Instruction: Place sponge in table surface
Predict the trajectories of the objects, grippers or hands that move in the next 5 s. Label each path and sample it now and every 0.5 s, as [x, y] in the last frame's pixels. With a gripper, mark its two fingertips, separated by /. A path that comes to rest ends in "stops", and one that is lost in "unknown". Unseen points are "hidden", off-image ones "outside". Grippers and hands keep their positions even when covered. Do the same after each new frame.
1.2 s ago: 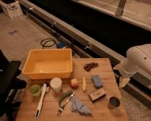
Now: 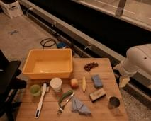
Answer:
robot's right gripper: [120, 87]/[114, 70] [120, 87]/[114, 70] [120, 87]/[114, 70] [114, 86]/[113, 72] [107, 83]/[109, 71] [102, 82]/[108, 71] [102, 83]/[107, 72] [99, 85]/[105, 74] [96, 86]/[101, 76] [94, 88]/[99, 79] [93, 88]/[98, 79]

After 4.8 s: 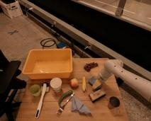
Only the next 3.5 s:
blue sponge: [95, 83] [95, 82] [97, 77] [99, 72] [100, 71] [100, 74] [100, 77] [100, 77]
robot's right gripper: [93, 88]/[98, 79] [95, 86]/[97, 81] [98, 80]/[98, 80] [102, 73]/[102, 73] [103, 73]/[103, 72] [102, 76]/[103, 75] [100, 82]/[103, 76] [100, 83]/[104, 76]

